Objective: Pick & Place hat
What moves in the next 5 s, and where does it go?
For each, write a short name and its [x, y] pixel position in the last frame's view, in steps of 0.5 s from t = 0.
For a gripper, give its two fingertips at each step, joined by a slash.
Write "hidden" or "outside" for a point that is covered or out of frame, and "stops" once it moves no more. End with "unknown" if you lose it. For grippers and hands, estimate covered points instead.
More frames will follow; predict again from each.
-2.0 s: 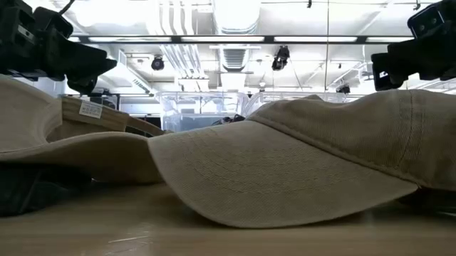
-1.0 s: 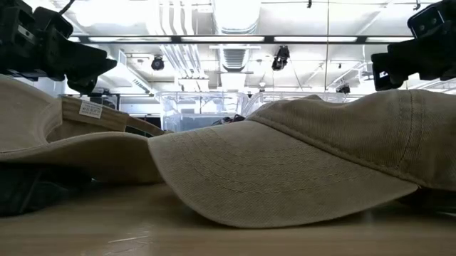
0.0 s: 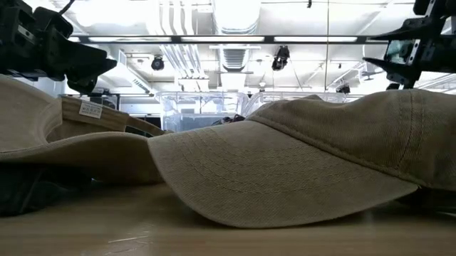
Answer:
tan baseball cap: hidden hidden hidden hidden hidden [423, 99] [374, 37] [303, 45] [285, 71] hidden hidden
tan baseball cap: [321, 156] [321, 156] [321, 156] [321, 156] [321, 156] [319, 152] [311, 139] [305, 145] stops
dark green baseball cap: [274, 151] [274, 151] [274, 151] [274, 151] [274, 151] [273, 151] [267, 151] [264, 151] stops
robot's right gripper: [368, 41]/[364, 57] [411, 103]/[408, 120] [429, 132]/[404, 153] outside outside [450, 72]/[450, 72] outside [328, 3]/[328, 3] [291, 52]/[291, 52] [285, 109]/[287, 110] [276, 63]/[283, 71]

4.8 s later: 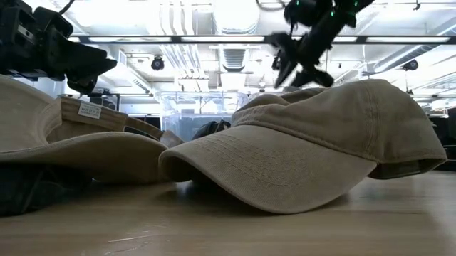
tan baseball cap: [305, 145] [305, 145] [305, 145] [317, 146] [330, 146] [342, 147] [342, 151] [341, 151] [340, 127] [339, 83] [351, 32]
dark green baseball cap: [264, 151] [264, 151] [264, 151] [271, 148] [278, 145] [285, 142] [285, 142] [284, 145] [279, 147] [270, 149] [266, 149]
robot's left gripper: [113, 70]/[105, 63] [113, 70]/[105, 63] [109, 11]/outside [122, 25]/[117, 8] [141, 43]/[136, 23] [191, 64]/[182, 63] [221, 99]/[214, 110] [231, 85]/[221, 98] [274, 51]/[275, 65] [275, 21]/[276, 22] outside
robot's right gripper: [274, 87]/[281, 93] [298, 49]/[301, 58] [311, 59]/[319, 74] [338, 125]/[345, 132] [368, 186]/[382, 188] [360, 181]/[374, 185] [359, 179]/[371, 184] [358, 179]/[370, 184] [360, 176]/[370, 182] [332, 94]/[340, 106] outside/[354, 5]

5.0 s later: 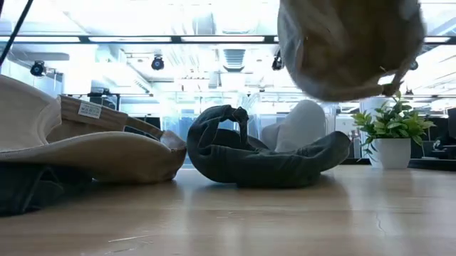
tan baseball cap: [351, 32] [273, 7] [266, 75] [271, 84] [276, 112] [276, 112] [276, 112] [278, 114] [281, 115] stops
robot's left gripper: outside outside [232, 35]/[232, 34] [237, 43]/[238, 43] [265, 47]/[275, 40] [237, 49]/[245, 47] [242, 79]/[247, 79] [274, 79]/[279, 76] [271, 73]/[277, 71] [248, 66]/[252, 64] [224, 85]/[228, 83]
robot's right gripper: outside/[354, 5] [360, 4]/[362, 16] [363, 28]/[368, 39] [330, 8]/[336, 22] [321, 24]/[328, 36] [311, 22]/[319, 36] [283, 55]/[292, 67] [288, 66]/[298, 76] [288, 80]/[299, 88] [290, 85]/[301, 93] [281, 51]/[291, 63]

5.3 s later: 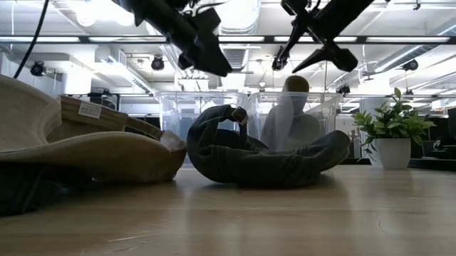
tan baseball cap: [296, 139] [296, 139] [296, 139] [296, 139] [288, 142] stops
tan baseball cap: [284, 116] [284, 116] [282, 115] [288, 114] [279, 129] stops
tan baseball cap with white label: [75, 134] [75, 134] [75, 134] [75, 134] [75, 134] [75, 134] [75, 134] [76, 129] [79, 123] [84, 122] [88, 130]
dark green baseball cap: [266, 149] [266, 149] [266, 149] [266, 149] [266, 149] [266, 149] [266, 149] [269, 149] [275, 149] [283, 149] [286, 149]
clear plastic bin: [292, 130] [292, 130] [292, 130] [292, 130] [281, 132] stops
robot's left gripper: [224, 71]/[228, 67] [223, 66]/[227, 63] [220, 70]/[224, 67] [220, 70]/[224, 67] [217, 74]/[222, 70] [203, 71]/[207, 67] [128, 82]/[126, 78] [66, 121]/[60, 117] [38, 119]/[25, 106] [45, 87]/[33, 67] outside
robot's right gripper: [279, 61]/[291, 73] [275, 84]/[288, 92] [283, 88]/[283, 88] [291, 88]/[292, 88] [273, 119]/[274, 120] [277, 94]/[286, 100] [283, 51]/[290, 60] [272, 51]/[279, 64] [230, 40]/[241, 63] outside/[241, 29] outside/[240, 11]

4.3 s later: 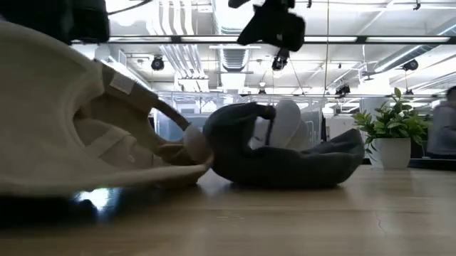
tan baseball cap with white label: [83, 119] [86, 127] [113, 127] [191, 140] [202, 154] [212, 156] [225, 155] [274, 151] [291, 148] [317, 169] [317, 175]
dark green baseball cap: [281, 149] [285, 149] [295, 149] [310, 149] [317, 147] [327, 147] [339, 146] [342, 146] [353, 145] [362, 144] [362, 144]
robot's left gripper: [72, 88]/[67, 68] outside [73, 100]/[49, 87] [156, 55]/[146, 40] [161, 62]/[150, 47] [74, 104]/[36, 95] [173, 112]/[165, 108] [200, 101]/[193, 92] [229, 85]/[228, 76] [235, 77]/[233, 69] [168, 107]/[150, 104]
robot's right gripper: [232, 8]/[240, 40] outside/[242, 9] outside/[220, 45] outside/[228, 32] outside/[234, 40] [241, 138]/[281, 165] [226, 68]/[266, 108] [208, 39]/[242, 74] [230, 27]/[266, 66] [268, 81]/[302, 108] [384, 28]/[405, 53]

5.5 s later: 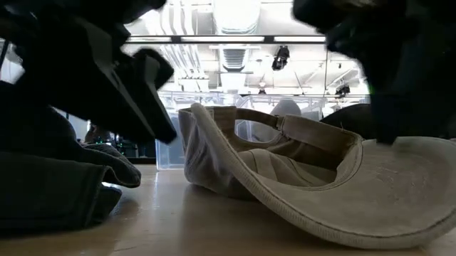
tan baseball cap with white label: [317, 175] [289, 160] [285, 107] [293, 71] [289, 44] [271, 53] [229, 30] [224, 21] [218, 12] [219, 7] [221, 3]
robot's left gripper: [164, 137]/[145, 139] [206, 122]/[195, 119] [255, 23]/outside outside outside [260, 9]/[260, 8] outside [235, 3]/[236, 3] outside outside outside
robot's right gripper: [389, 144]/[416, 149] [341, 197]/[369, 212] [287, 161]/[312, 180] [241, 113]/[267, 141] [254, 73]/[276, 102] outside/[287, 18] outside outside outside outside outside

